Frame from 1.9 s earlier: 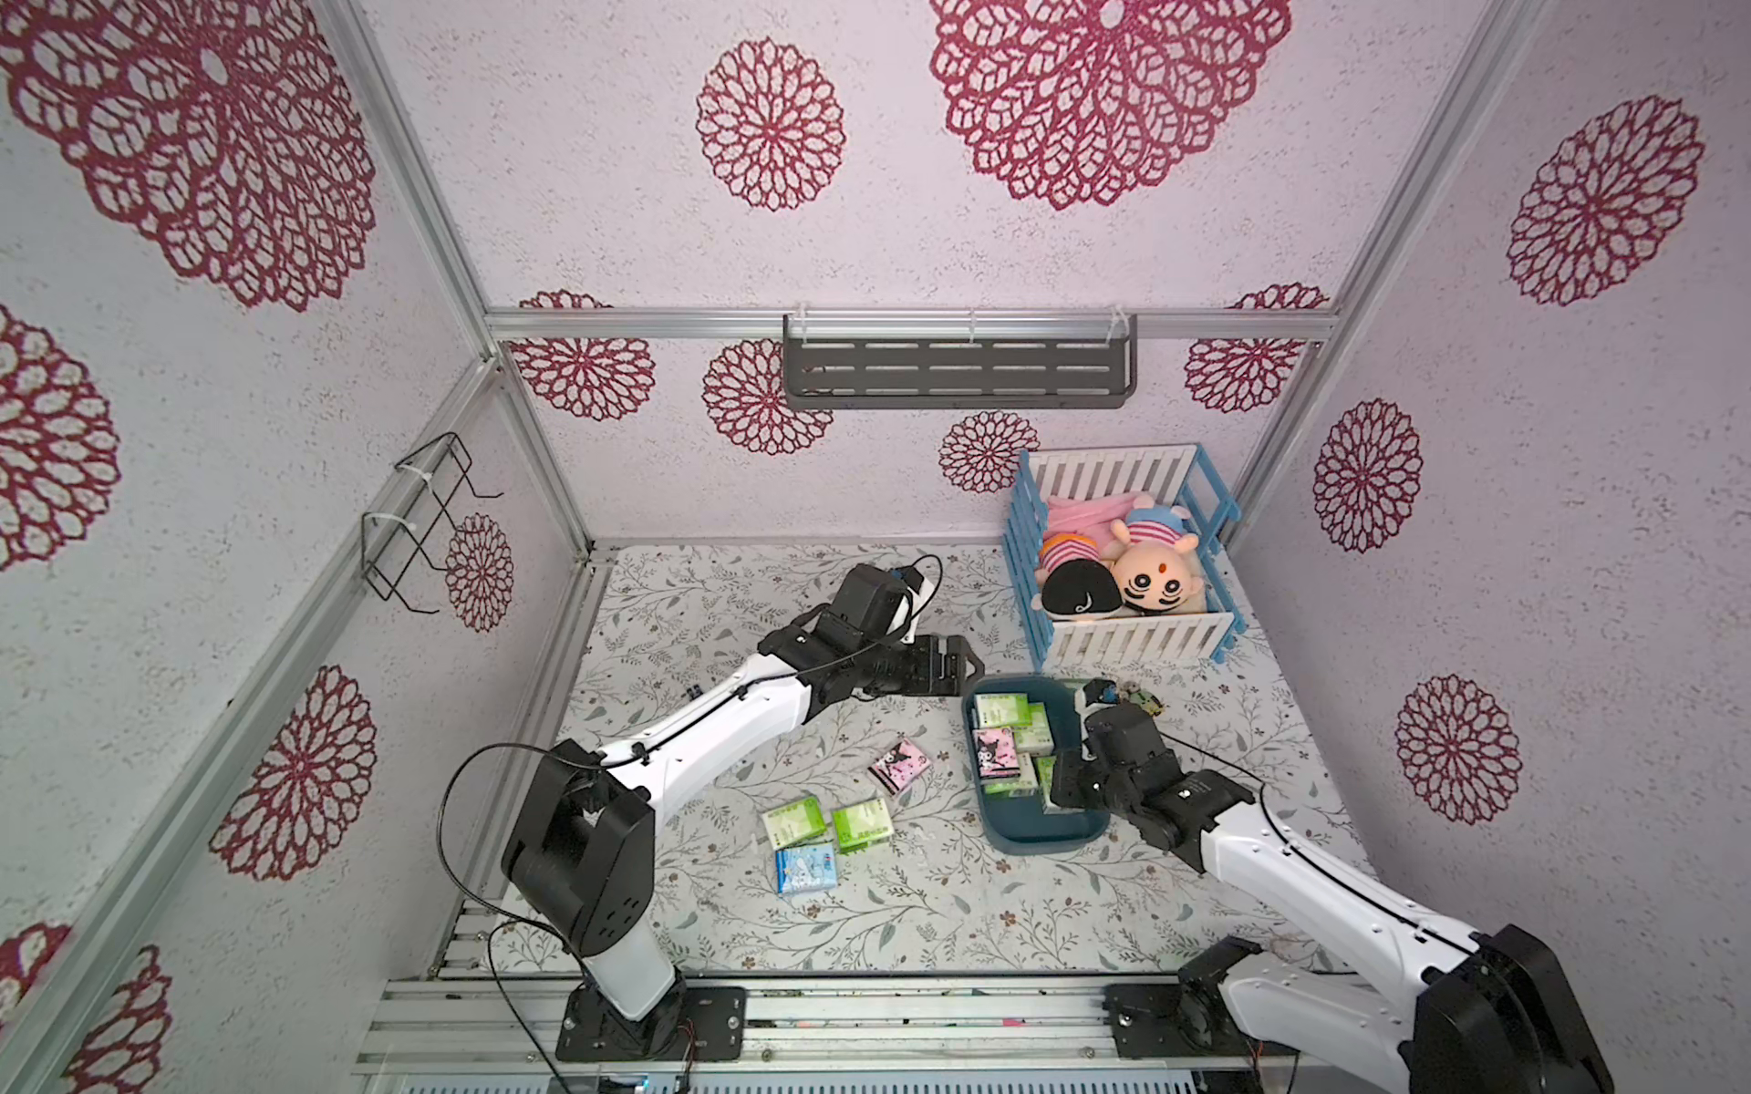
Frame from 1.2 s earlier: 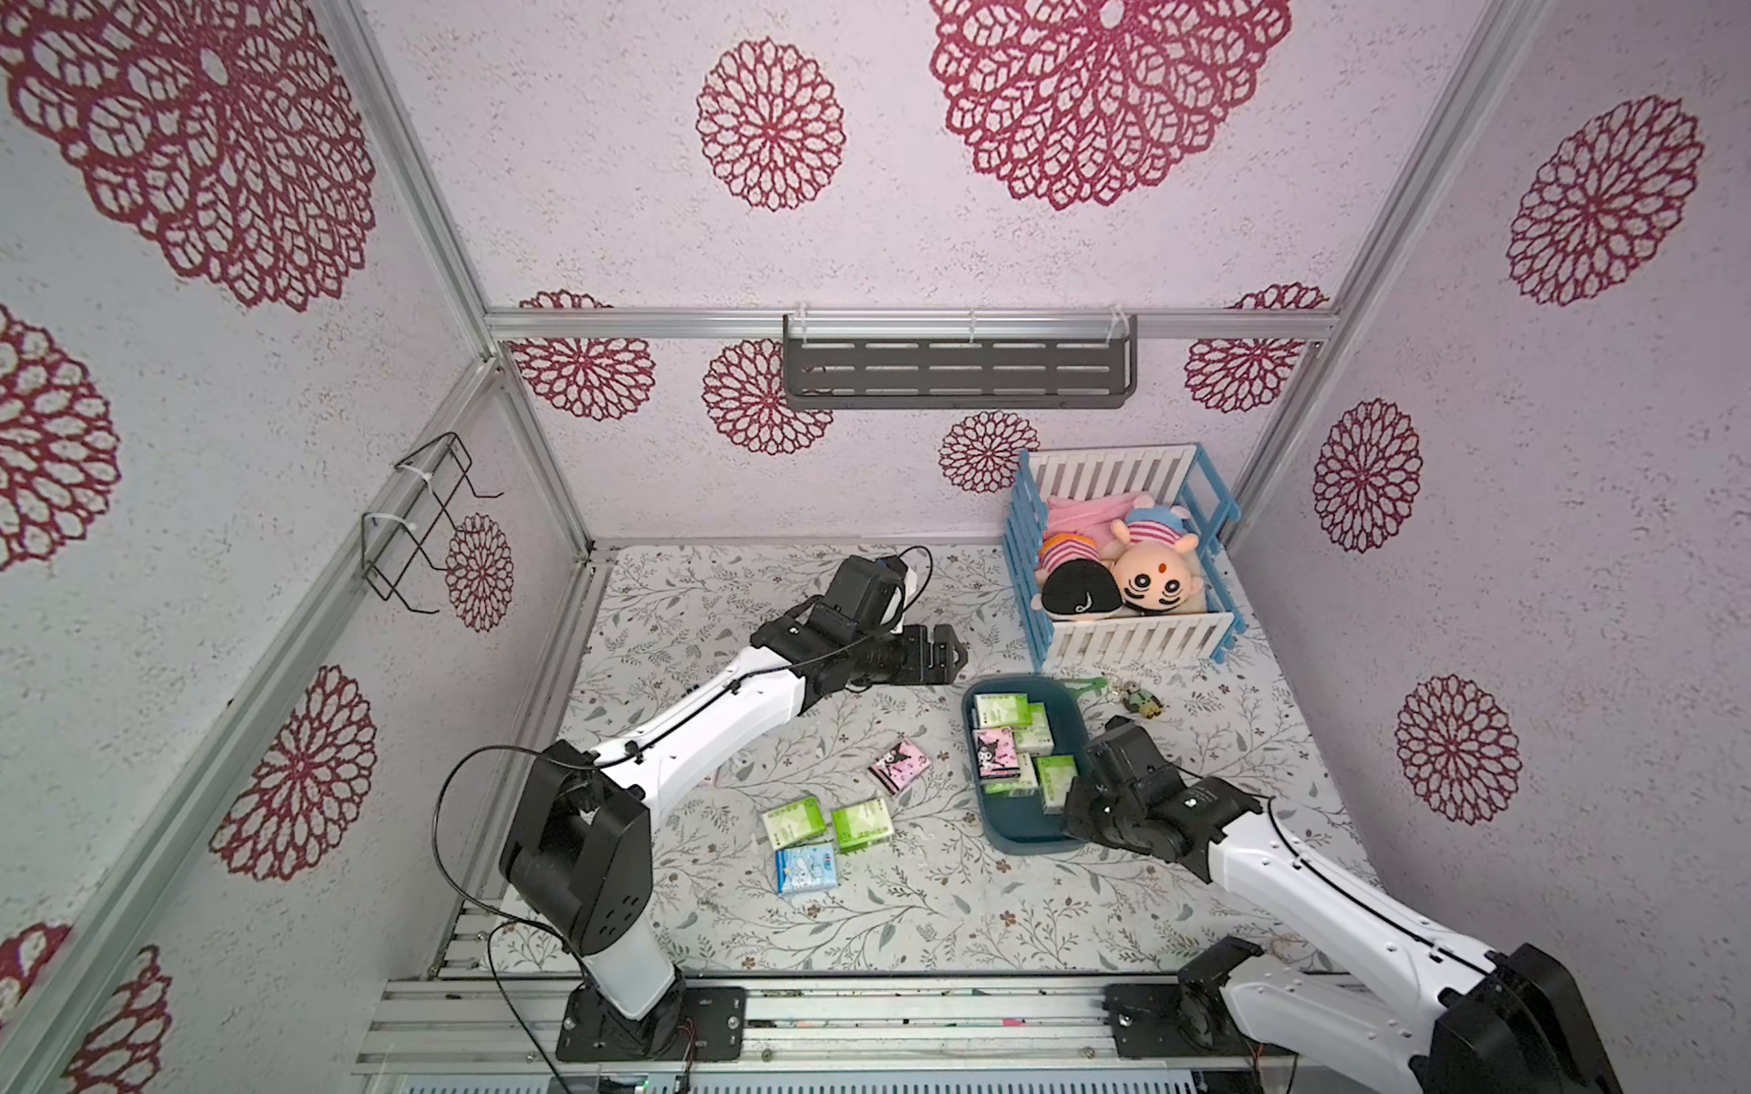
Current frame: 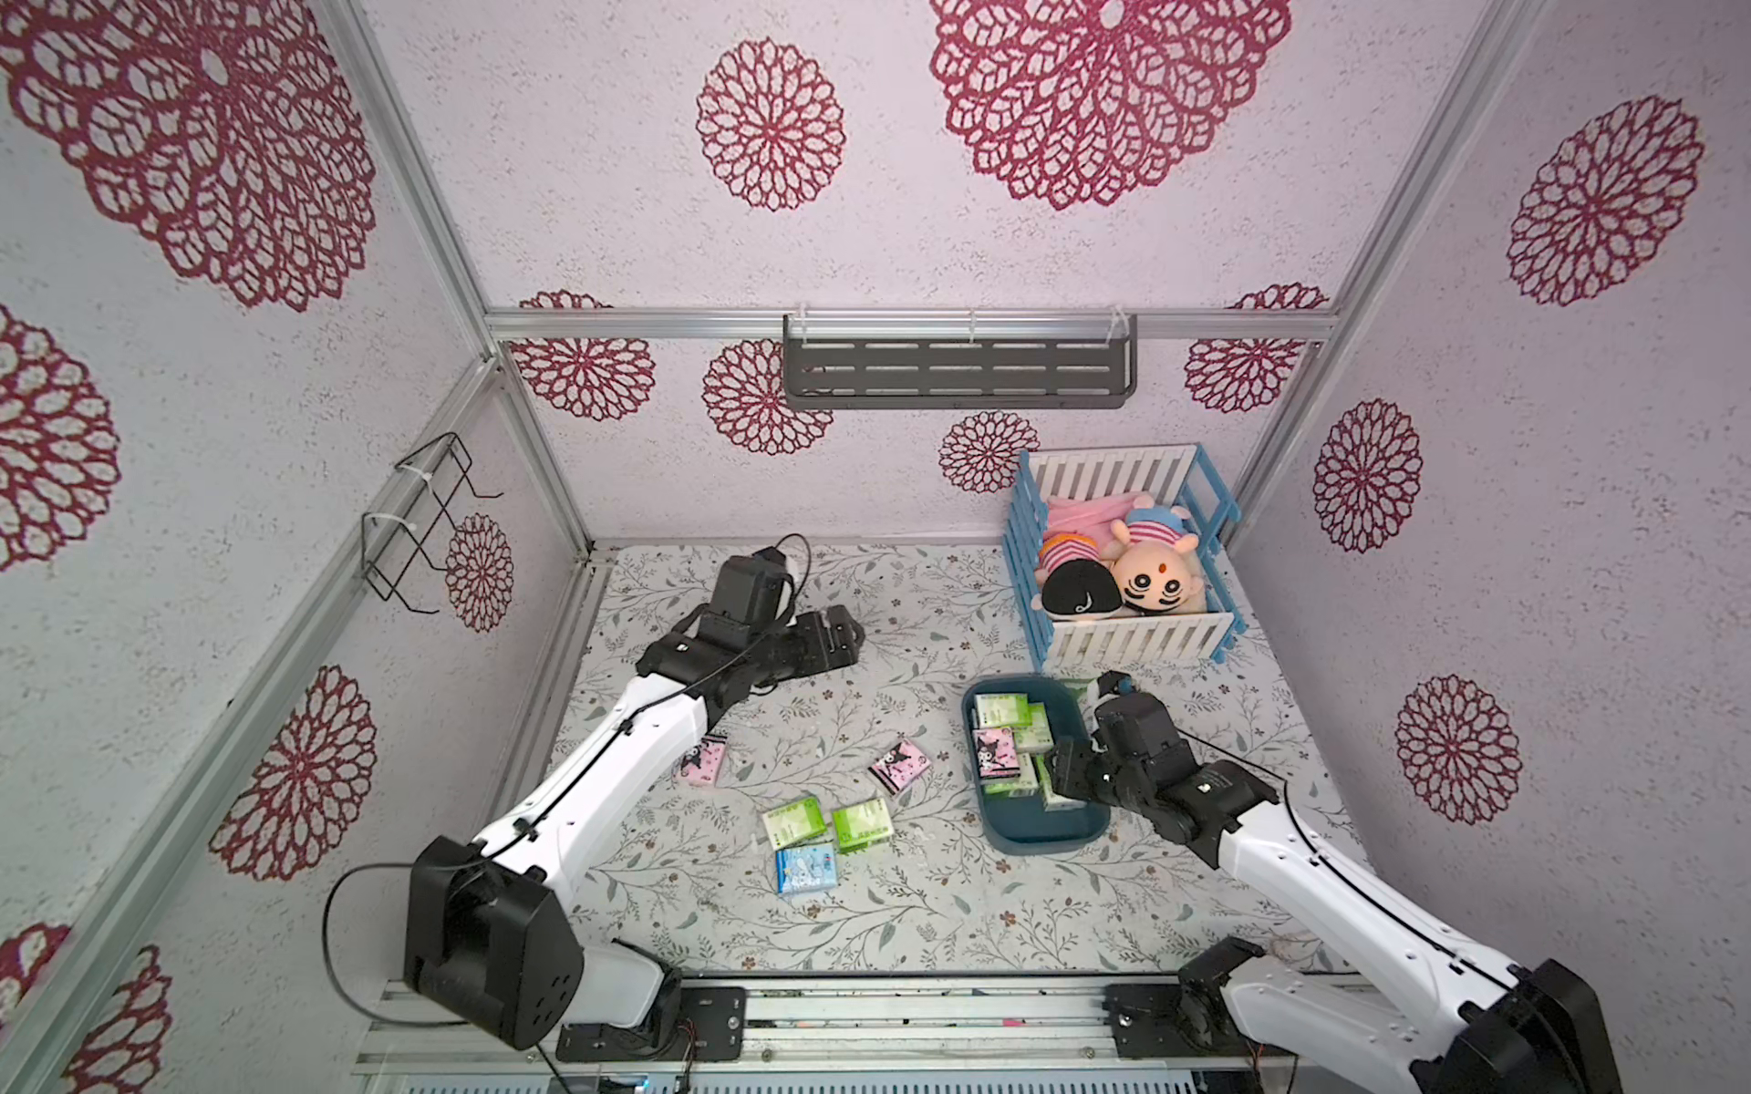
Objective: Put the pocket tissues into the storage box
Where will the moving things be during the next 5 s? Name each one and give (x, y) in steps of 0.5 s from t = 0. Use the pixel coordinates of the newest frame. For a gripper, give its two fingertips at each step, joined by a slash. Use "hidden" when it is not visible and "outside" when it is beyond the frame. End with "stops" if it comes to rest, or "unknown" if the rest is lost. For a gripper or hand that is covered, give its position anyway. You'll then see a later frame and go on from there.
pink tissue pack: (703, 760) (703, 760) (703, 760) (704, 761) (734, 767) (953, 705) (1060, 713) stops
robot's left gripper: (798, 651)/(860, 633) (641, 711)/(697, 665) (626, 718)/(675, 666) (624, 725)/(675, 674) (628, 728)/(678, 676) (791, 651)/(847, 621) (876, 632)/(934, 613) (866, 636)/(924, 617) (859, 638)/(918, 619) (846, 644)/(906, 624) (840, 642)/(900, 622)
robot's right gripper: (1044, 760)/(1078, 766) (825, 710)/(865, 703) (694, 767)/(734, 752) (691, 766)/(724, 755) (735, 769)/(741, 768) (955, 693)/(960, 693) (1076, 728)/(1082, 729) (1066, 730)/(1072, 730) (1057, 716)/(1069, 715) (1039, 707)/(1076, 705) (1064, 691)/(1065, 691)

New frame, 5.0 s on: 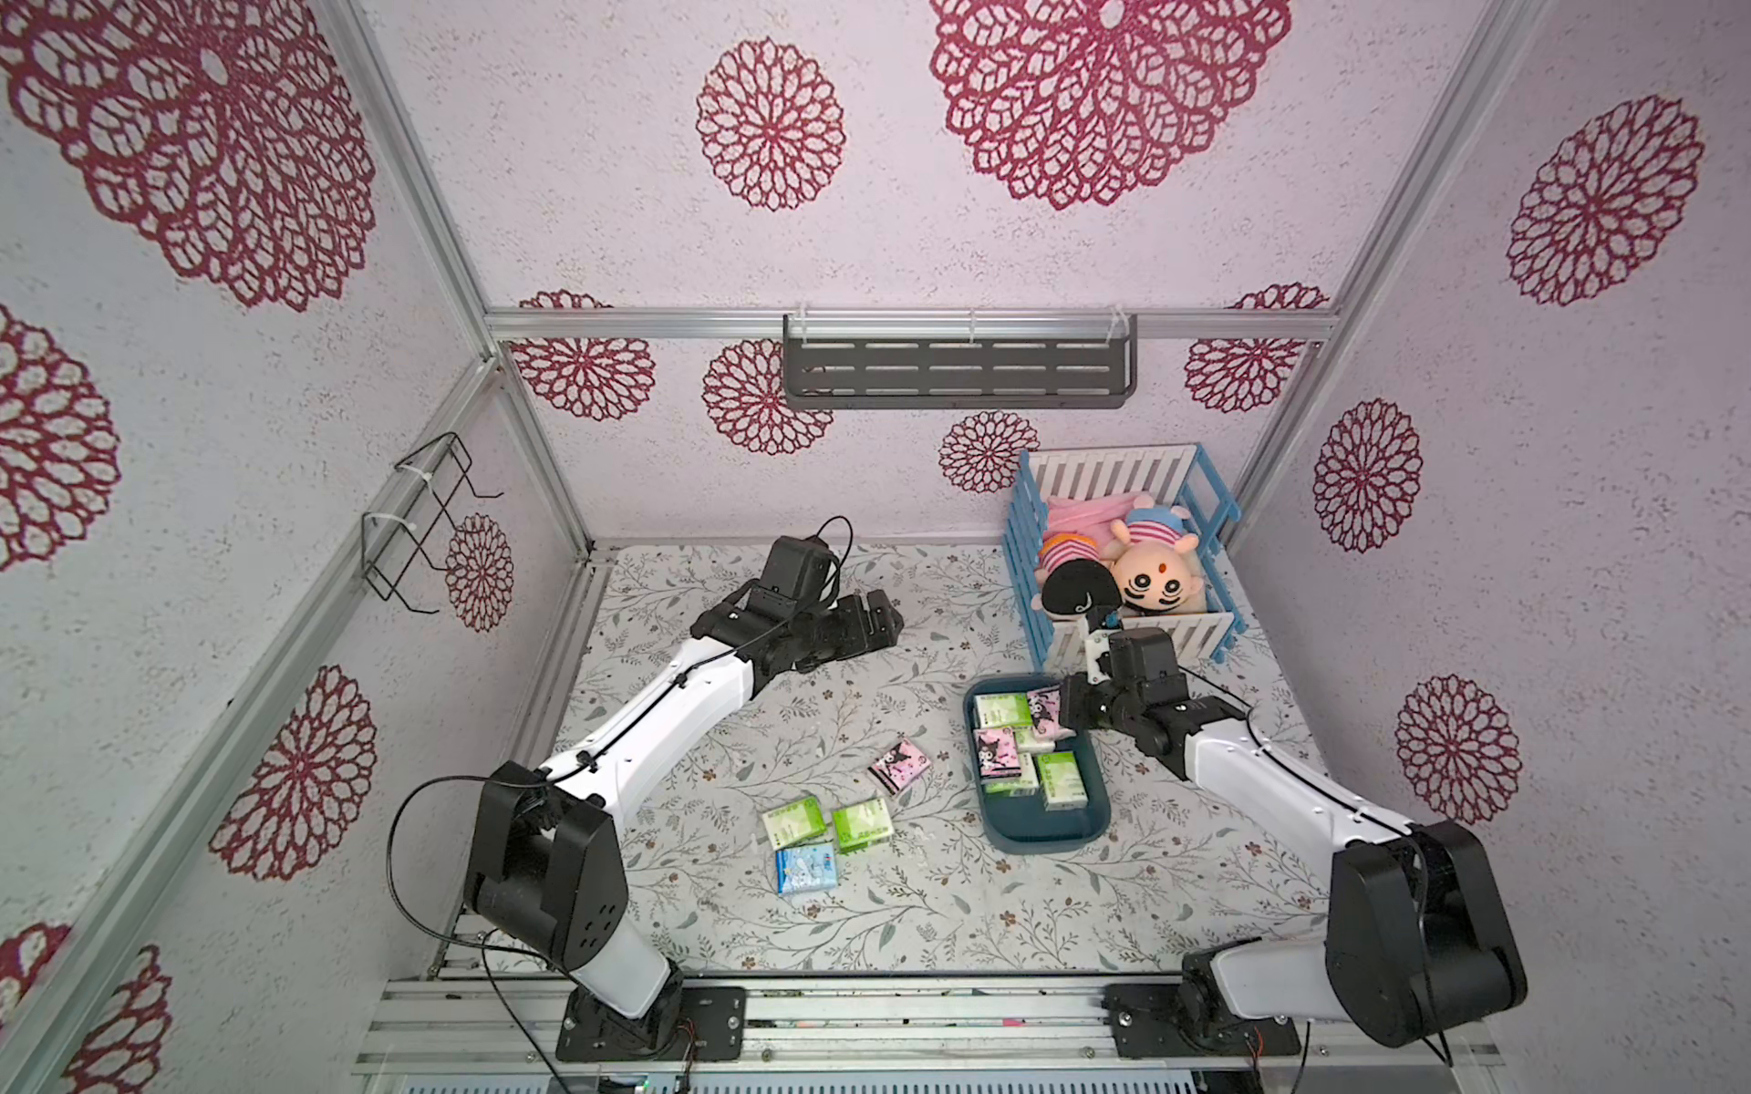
pink tissue pack: (900, 766) (900, 766) (900, 766) (900, 766) (900, 766) (900, 766) (900, 766) (900, 767) (900, 773) (895, 772) (943, 766)
robot's left gripper: (840, 642)/(900, 622) (838, 646)/(898, 626) (834, 644)/(894, 624) (796, 634)/(855, 609) (784, 645)/(844, 619) (725, 657)/(782, 622) (678, 702)/(732, 658) (686, 704)/(738, 660) (685, 705)/(737, 661) (685, 705)/(737, 660) (752, 669)/(814, 639)
robot's right gripper: (1064, 691)/(1065, 691) (1060, 704)/(1062, 704) (1069, 721)/(1071, 721) (1062, 759)/(1064, 759) (1053, 740)/(1062, 741) (1015, 737)/(1045, 734) (906, 748)/(947, 735) (883, 742)/(921, 726) (887, 761)/(916, 749) (896, 755)/(897, 755) (942, 685)/(945, 685)

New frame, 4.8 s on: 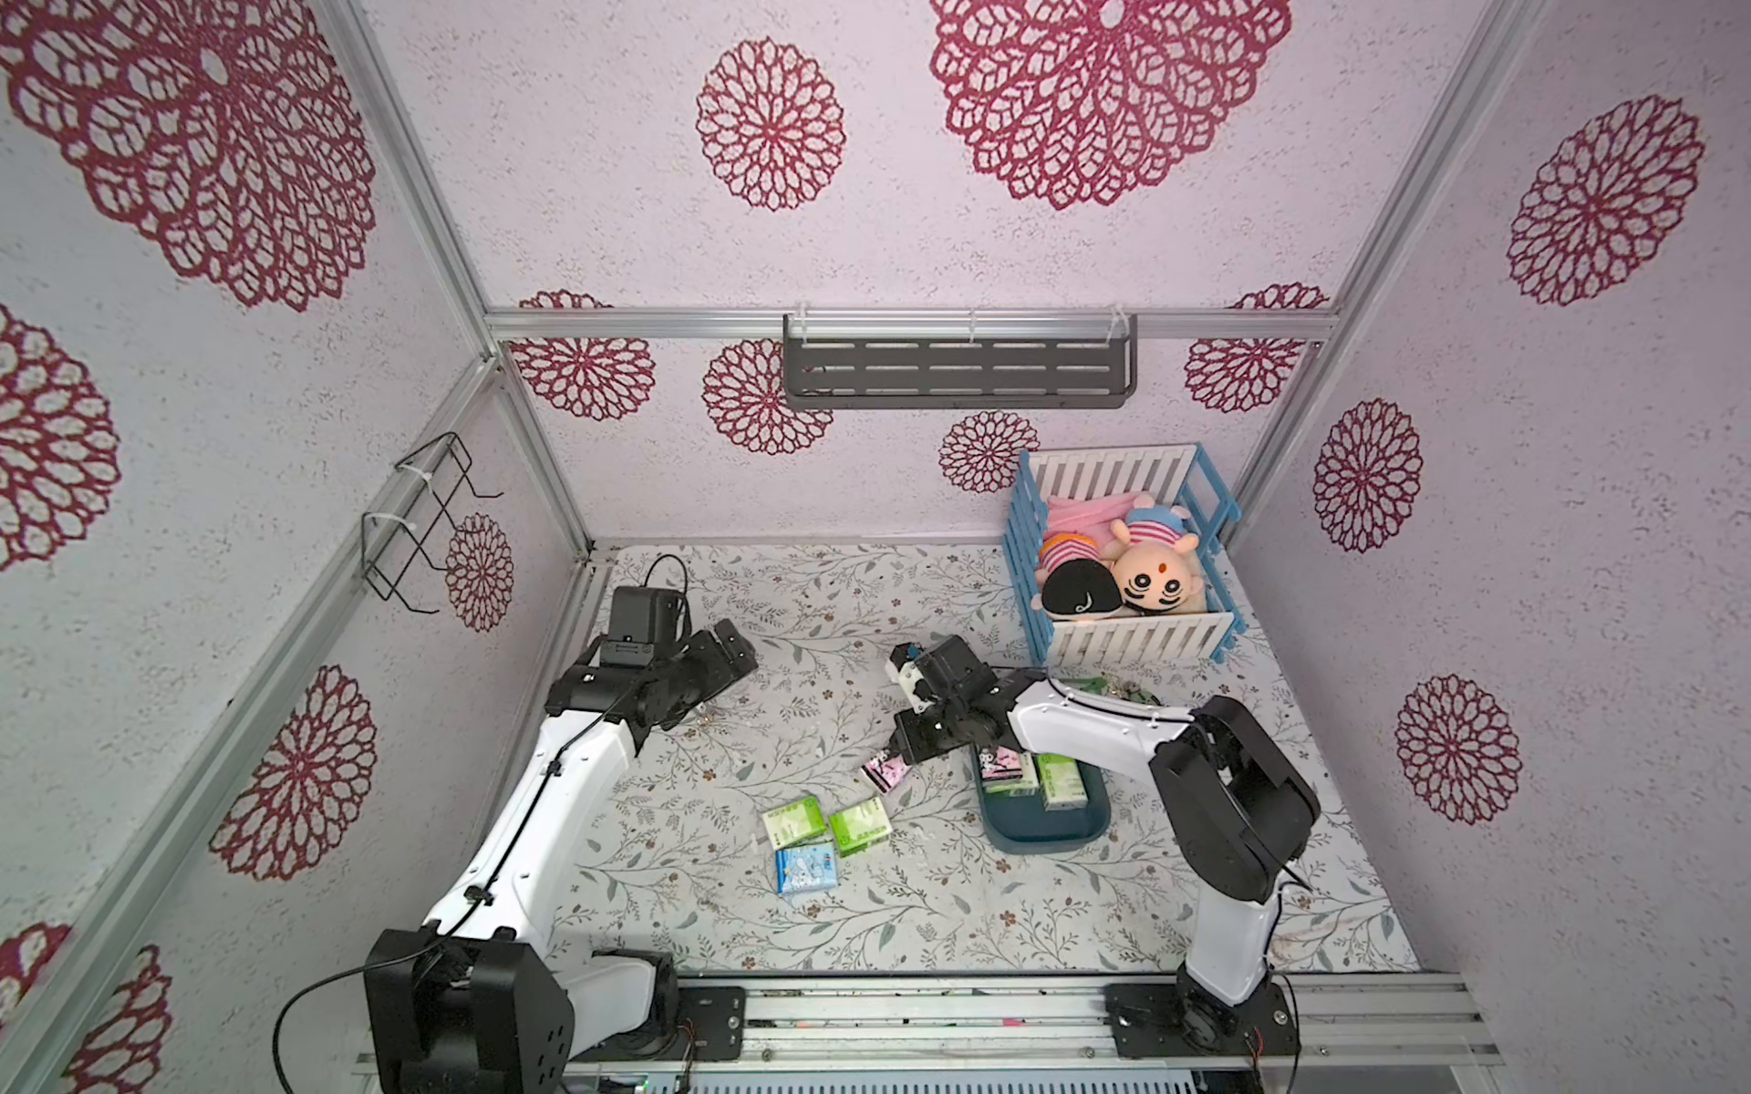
pink tissue pack: (892, 766) (1002, 766) (1047, 762) (1045, 757) (1046, 756) (1048, 758) hidden hidden hidden hidden hidden
green tissue pack: (793, 820) (793, 820) (793, 820) (793, 820) (793, 820) (793, 820) (793, 820) (793, 820) (795, 814) (839, 767) (966, 748)
robot's left gripper: (697, 690)/(754, 650) (814, 649)/(878, 630) (836, 641)/(900, 630) (809, 645)/(873, 630) (768, 645)/(832, 623) (658, 707)/(719, 665) (656, 717)/(716, 672) (642, 720)/(702, 673) (643, 728)/(703, 681) (670, 671)/(736, 634) (821, 665)/(887, 652)
robot's right gripper: (895, 741)/(898, 741) (1053, 689)/(1056, 689) (1070, 754)/(1072, 755) (1049, 737)/(1071, 746) (1034, 720)/(1071, 729) (892, 718)/(934, 710) (828, 813)/(865, 793) (795, 822)/(830, 802) (798, 811)/(798, 810) (838, 746)/(840, 746) (990, 738)/(992, 737)

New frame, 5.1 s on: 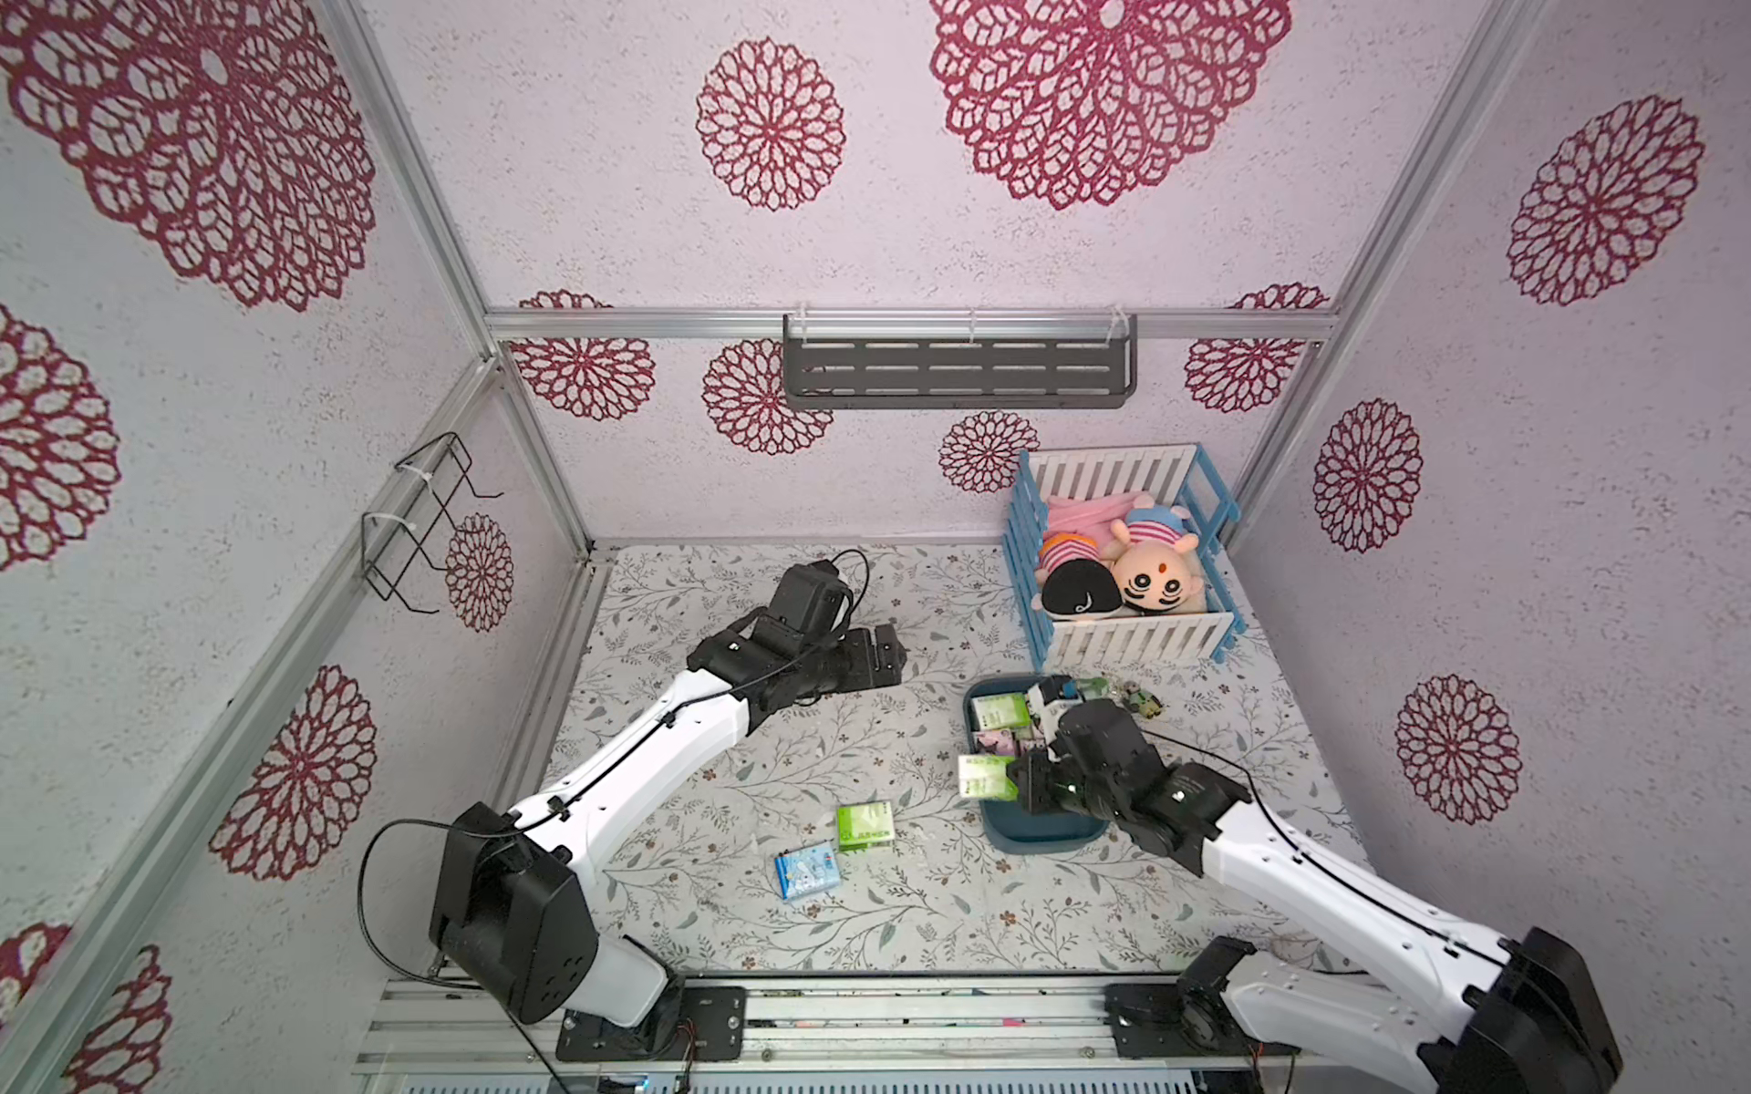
green tissue pack: (990, 777) (1029, 799) (1023, 818) (1012, 806) (1012, 806) hidden hidden hidden (1018, 807) stops
green tissue pack: (865, 823) (865, 823) (865, 823) (865, 823) (865, 823) (865, 823) (865, 823) (859, 818) (908, 774) (1011, 776) (1023, 801)
robot's left gripper: (836, 666)/(901, 654) (880, 655)/(944, 644) (879, 654)/(942, 643) (870, 657)/(933, 645) (849, 652)/(910, 634) (713, 676)/(769, 638) (713, 700)/(767, 659) (704, 699)/(762, 662) (728, 658)/(789, 628) (837, 634)/(897, 618) (833, 634)/(893, 619)
robot's right gripper: (1010, 771)/(1012, 771) (1049, 798)/(1051, 798) (1044, 814)/(1046, 814) (1028, 800)/(1031, 800) (1007, 785)/(1045, 786) (901, 783)/(944, 768) (873, 826)/(914, 811) (862, 817)/(874, 812) (903, 744)/(910, 743) (1041, 771)/(1048, 772) (1044, 800)/(1051, 801)

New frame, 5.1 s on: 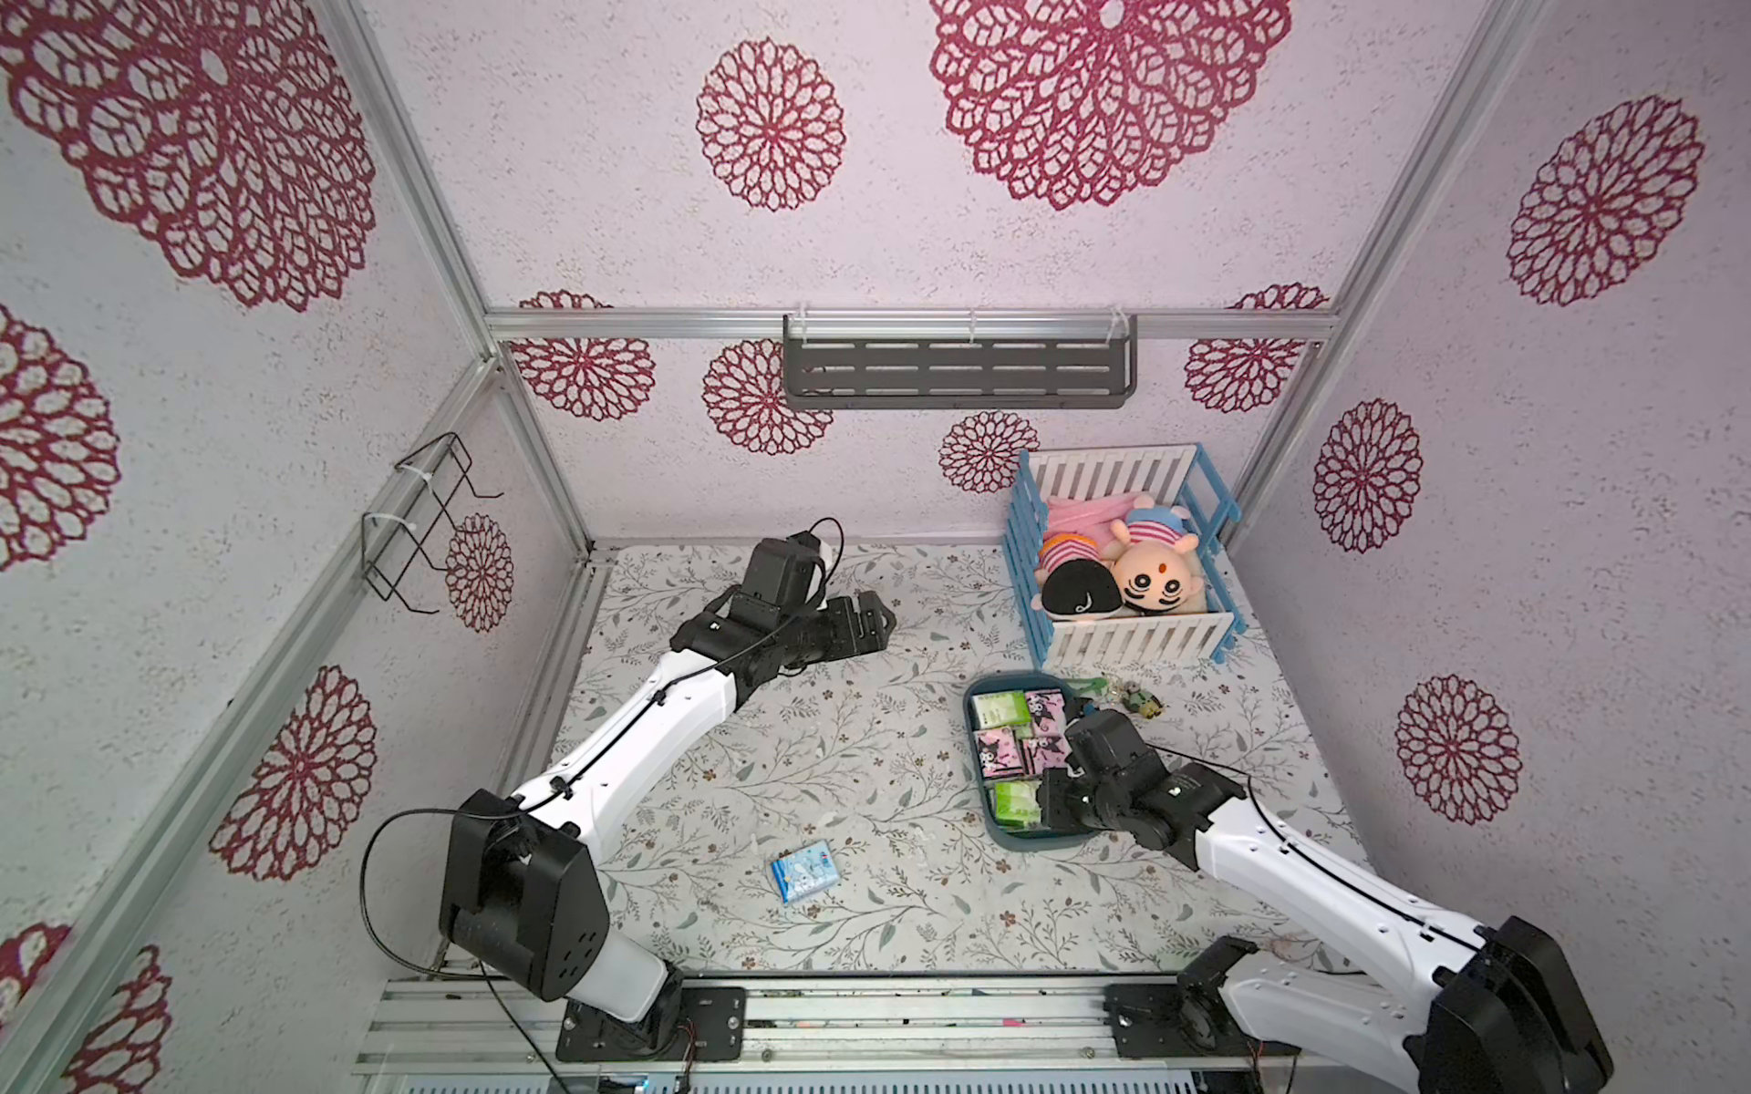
blue tissue pack: (804, 872) (804, 872) (804, 872) (804, 872) (804, 872) (816, 847) (883, 788) (1014, 792) (1069, 802) stops
robot's left gripper: (832, 635)/(893, 620) (825, 640)/(887, 625) (732, 662)/(792, 633) (639, 737)/(698, 692) (641, 754)/(700, 707) (648, 755)/(704, 707) (725, 695)/(781, 659) (798, 684)/(855, 660) (810, 658)/(867, 638) (793, 664)/(852, 644) (629, 649)/(698, 619)
robot's right gripper: (1040, 797)/(1046, 797) (1010, 788)/(1040, 788) (950, 771)/(987, 762) (821, 834)/(853, 812) (804, 863)/(833, 841) (814, 848)/(816, 847) (903, 759)/(905, 759) (1056, 788)/(1058, 790) (1093, 827)/(1094, 828) (1064, 792)/(1092, 829) (1023, 687)/(1092, 717)

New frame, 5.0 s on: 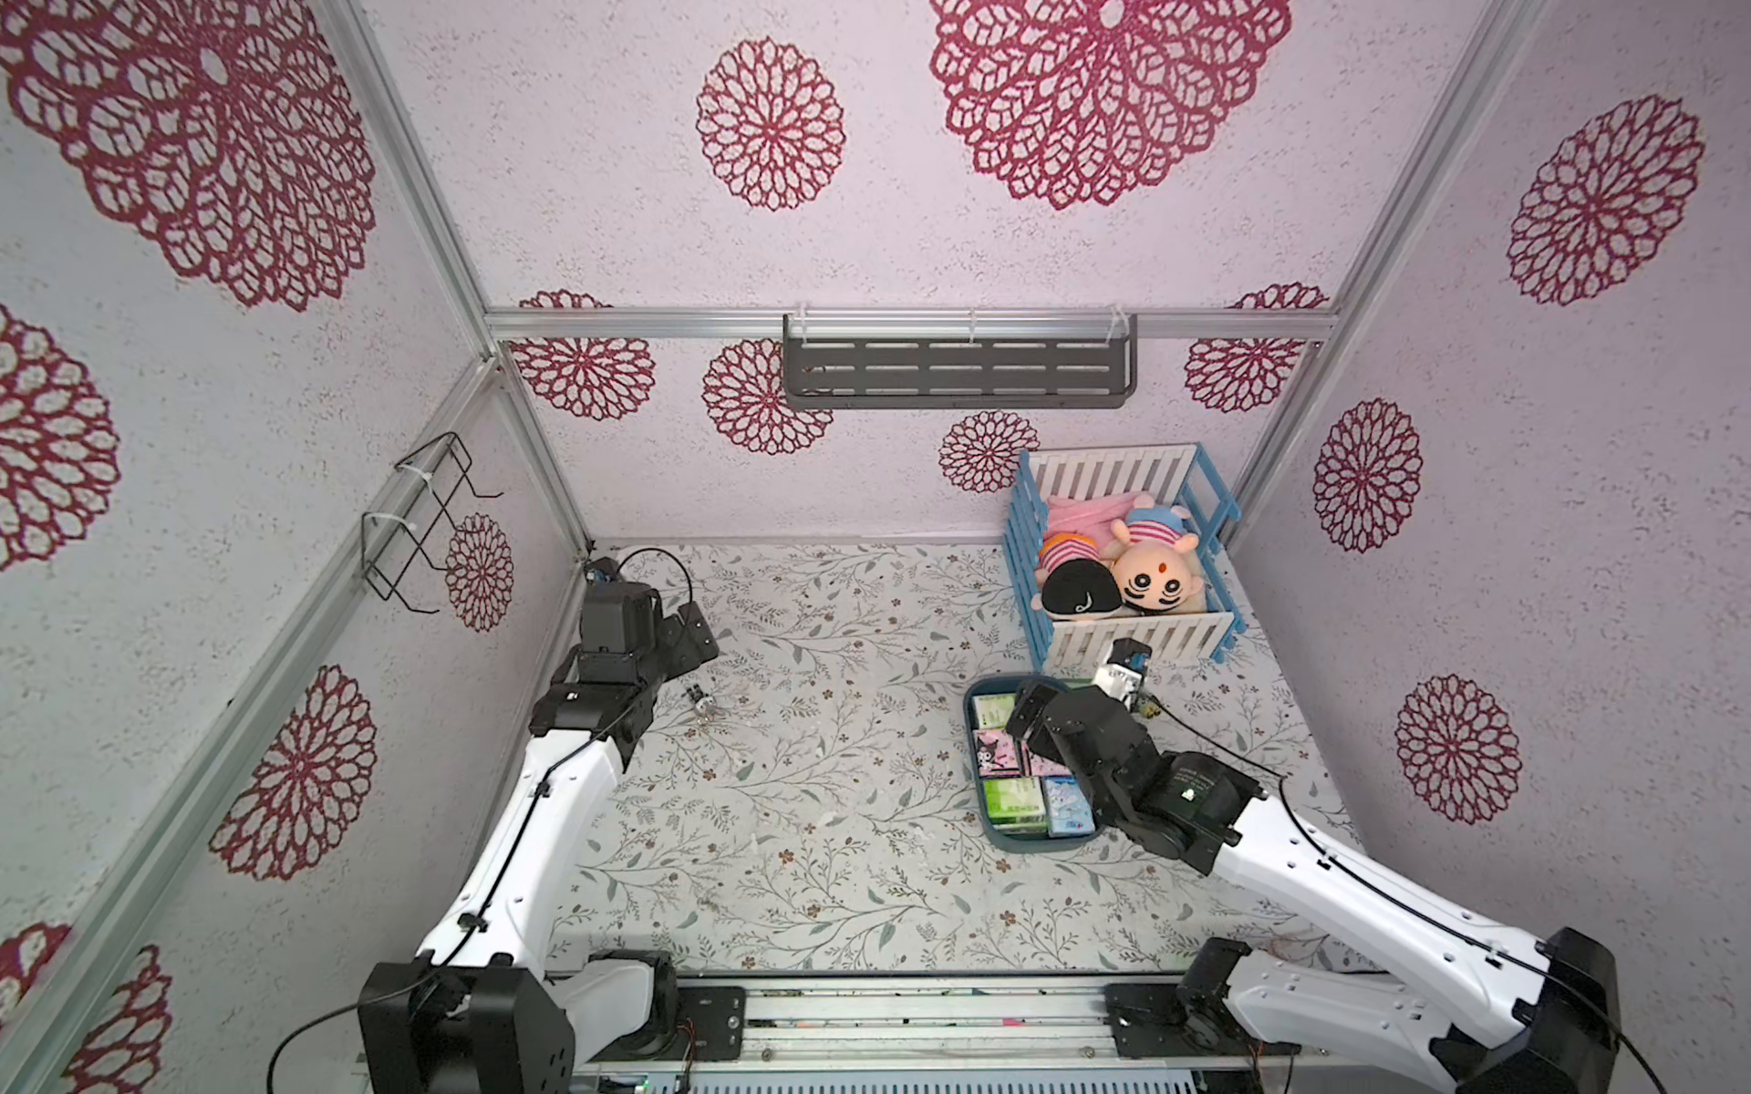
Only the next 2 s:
robot's left gripper: (629, 649)/(698, 619) (580, 709)/(648, 680) (594, 689)/(661, 667) stops
robot's right gripper: (1023, 687)/(1092, 717) (1103, 620)/(1176, 642) (1128, 648)/(1201, 663) (1122, 678)/(1192, 689) (1120, 676)/(1191, 685)

